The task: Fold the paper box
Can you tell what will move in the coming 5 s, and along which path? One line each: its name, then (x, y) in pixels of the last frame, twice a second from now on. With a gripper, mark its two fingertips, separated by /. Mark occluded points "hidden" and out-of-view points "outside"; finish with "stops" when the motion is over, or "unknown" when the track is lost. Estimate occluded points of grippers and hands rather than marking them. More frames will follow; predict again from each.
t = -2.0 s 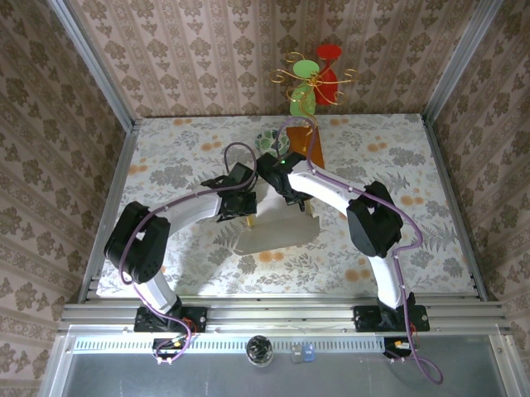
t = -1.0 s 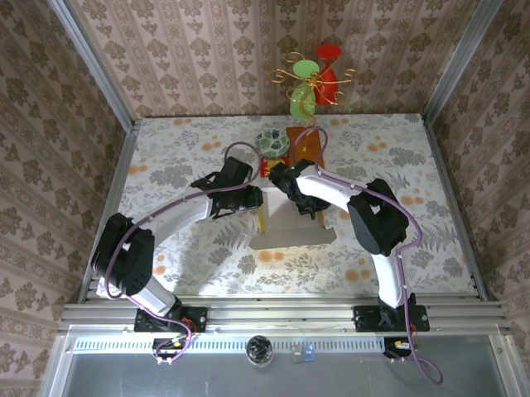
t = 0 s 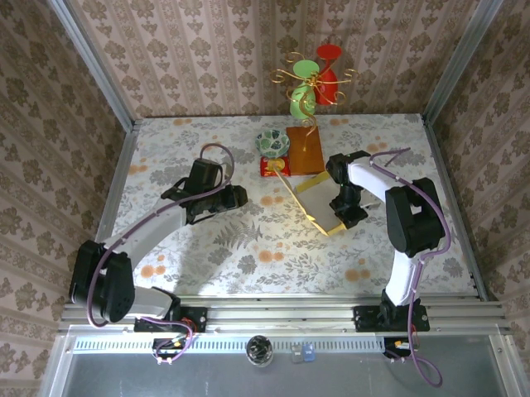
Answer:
yellow paper box: (318, 202) (317, 203) (308, 200) (319, 200) (319, 200) (319, 200) (319, 201) (317, 205) (316, 213) (306, 210) (303, 206)
robot's left gripper: (237, 200)/(245, 198) (238, 199)/(247, 197) (245, 198)/(253, 196) (255, 198)/(263, 197) (278, 190)/(285, 189) (280, 189)/(287, 187) (272, 197)/(279, 195) (259, 195)/(266, 193) (244, 203)/(252, 201) (237, 217)/(245, 216) (236, 221)/(244, 220)
robot's right gripper: (347, 227)/(348, 227) (335, 231)/(338, 239) (335, 224)/(340, 237) (337, 226)/(342, 239) (337, 206)/(345, 220) (287, 174)/(301, 180) (281, 178)/(293, 182) (290, 176)/(291, 176) (310, 169)/(310, 170) (308, 171)/(308, 171) (306, 164)/(307, 172)

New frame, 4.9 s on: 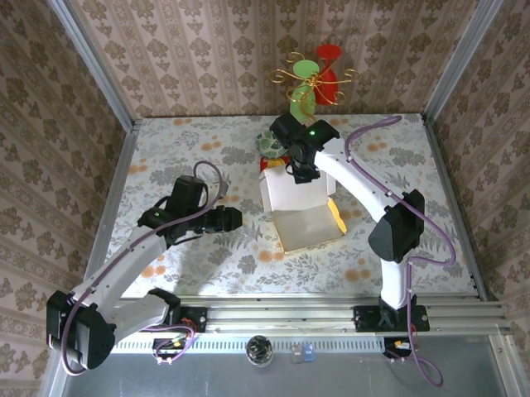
yellow paper box: (303, 206) (303, 205) (303, 205) (303, 205) (303, 205) (302, 204) (299, 202) (293, 198) (288, 195) (283, 195) (281, 197)
robot's left gripper: (235, 221)/(243, 220) (241, 214)/(252, 213) (252, 200)/(263, 201) (257, 197)/(266, 198) (261, 190)/(268, 191) (266, 192)/(266, 192) (261, 187)/(264, 188) (260, 185)/(261, 185) (254, 167)/(254, 168) (251, 170)/(252, 170) (251, 176)/(251, 176)
robot's right gripper: (305, 167)/(306, 172) (326, 139)/(332, 149) (340, 163)/(356, 164) (328, 169)/(339, 167) (328, 168)/(334, 167) (326, 170)/(329, 169) (327, 173)/(327, 172) (323, 170)/(324, 170) (317, 163)/(317, 163) (312, 171)/(313, 171) (312, 179)/(312, 179)

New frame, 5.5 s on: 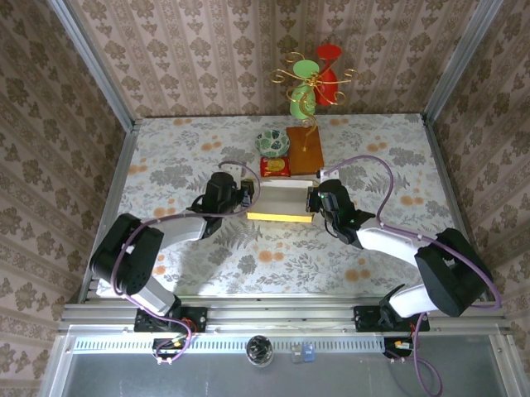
yellow paper box: (281, 200) (285, 206) (287, 211) (288, 214) (285, 218) (284, 219) stops
robot's left gripper: (252, 183)/(252, 183) (253, 183)/(254, 183) (255, 185)/(256, 185) (257, 186)/(257, 186) (259, 186)/(259, 186) (260, 186)/(260, 186) (260, 187)/(260, 187) (256, 191)/(258, 191) (245, 202)/(256, 205) (225, 210)/(240, 208) (240, 196)/(253, 193)
robot's right gripper: (311, 188)/(313, 188) (306, 197)/(322, 200) (332, 173)/(343, 186) (322, 180)/(328, 190) (313, 196)/(319, 205) (314, 202)/(322, 214) (311, 202)/(318, 214) (309, 206)/(314, 214) (307, 212)/(313, 219) (309, 215)/(315, 221) (309, 218)/(316, 223)

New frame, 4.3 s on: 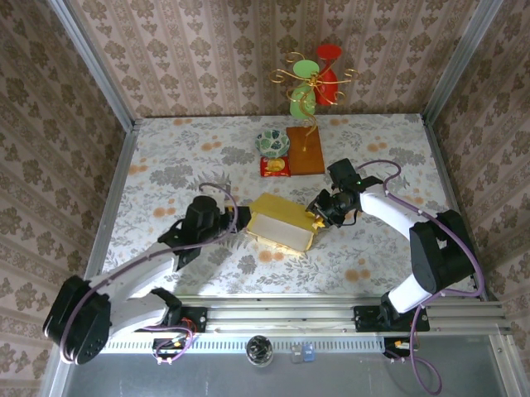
robot's left gripper: (234, 208)/(248, 208) (230, 192)/(245, 187) (249, 207)/(261, 206) (249, 217)/(259, 216) (250, 219)/(259, 218) (251, 220)/(257, 219) (253, 220)/(257, 220) (255, 219)/(258, 219) (258, 221)/(259, 220) (254, 218)/(254, 218) (253, 217)/(253, 217)
robot's right gripper: (308, 215)/(314, 221) (308, 217)/(315, 222) (309, 216)/(315, 221) (311, 220)/(320, 226) (308, 224)/(321, 232) (308, 227)/(315, 232) (308, 228)/(313, 230) (310, 225)/(316, 228) (310, 222)/(324, 230) (303, 213)/(319, 223) (294, 206)/(305, 217)

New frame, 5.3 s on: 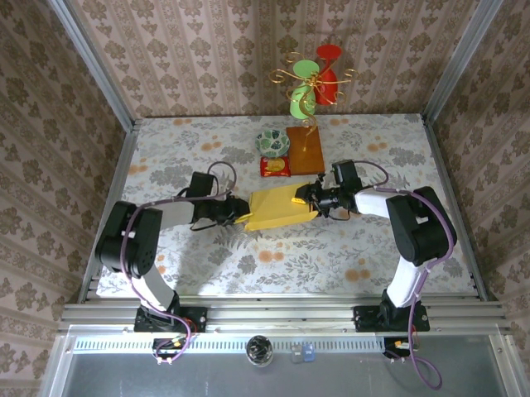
yellow paper box: (281, 207) (282, 209) (285, 215) (291, 218) (299, 216) stops
robot's left gripper: (249, 215)/(253, 212) (243, 194)/(253, 201) (243, 213)/(253, 238) (255, 211)/(262, 229) (266, 212)/(270, 227) (272, 213)/(275, 222) stops
robot's right gripper: (292, 199)/(297, 207) (295, 197)/(299, 207) (301, 208)/(304, 219) (304, 212)/(307, 224) (311, 212)/(313, 224) (314, 203)/(317, 218) (344, 184)/(345, 201) (334, 196)/(338, 209) (326, 196)/(330, 208) stops

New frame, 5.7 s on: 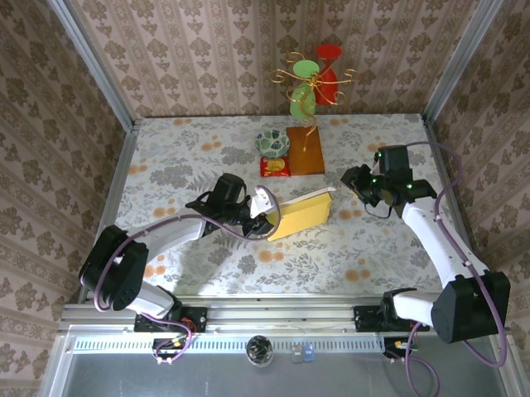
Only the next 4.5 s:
robot's right gripper: (342, 180)/(349, 187) (331, 183)/(342, 184) (314, 189)/(323, 187) (316, 192)/(323, 191) (317, 195)/(323, 194) (319, 196)/(325, 195) (322, 196)/(325, 195) (323, 195)/(324, 195) (323, 197)/(323, 197) (323, 200)/(324, 200)

